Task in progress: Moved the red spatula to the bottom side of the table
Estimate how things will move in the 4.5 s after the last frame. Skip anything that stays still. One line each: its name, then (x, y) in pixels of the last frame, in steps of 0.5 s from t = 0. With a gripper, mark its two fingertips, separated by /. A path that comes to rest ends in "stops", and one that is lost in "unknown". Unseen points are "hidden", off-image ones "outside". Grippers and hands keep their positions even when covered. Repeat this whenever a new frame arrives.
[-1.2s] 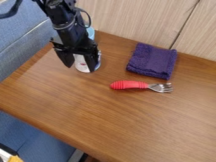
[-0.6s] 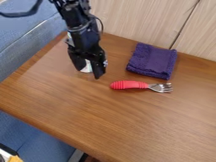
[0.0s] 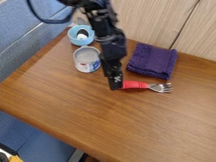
red-handled fork: (141, 86) (142, 87) (142, 88) (141, 91) (123, 94) (101, 98) (80, 102) (85, 108) (87, 106) (87, 106)
black robot gripper: (109, 77)/(116, 90) (135, 84)/(135, 97) (137, 86)/(136, 95) (135, 89)/(135, 96) (117, 92)/(116, 99) (94, 96)/(94, 103) (72, 100)/(71, 107) (78, 106)/(77, 113) (79, 105)/(77, 113) (81, 102)/(76, 117)

